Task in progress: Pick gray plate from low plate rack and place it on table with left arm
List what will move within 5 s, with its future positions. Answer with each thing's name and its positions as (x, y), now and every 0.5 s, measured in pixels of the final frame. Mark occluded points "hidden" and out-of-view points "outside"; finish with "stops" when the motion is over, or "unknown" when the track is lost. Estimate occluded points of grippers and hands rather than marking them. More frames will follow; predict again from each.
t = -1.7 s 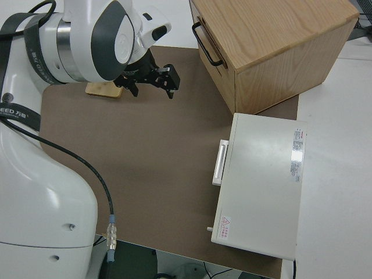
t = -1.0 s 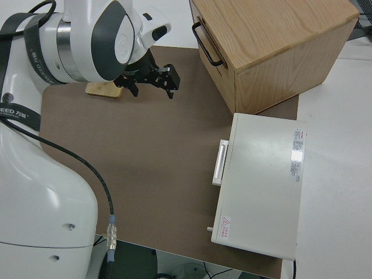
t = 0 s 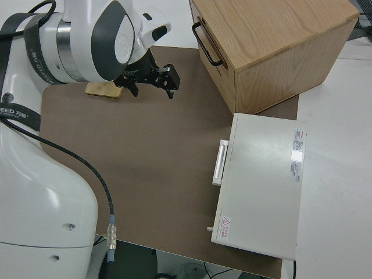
gray plate: hidden hidden hidden hidden hidden hidden (25, 145) (26, 146) (30, 147) stops

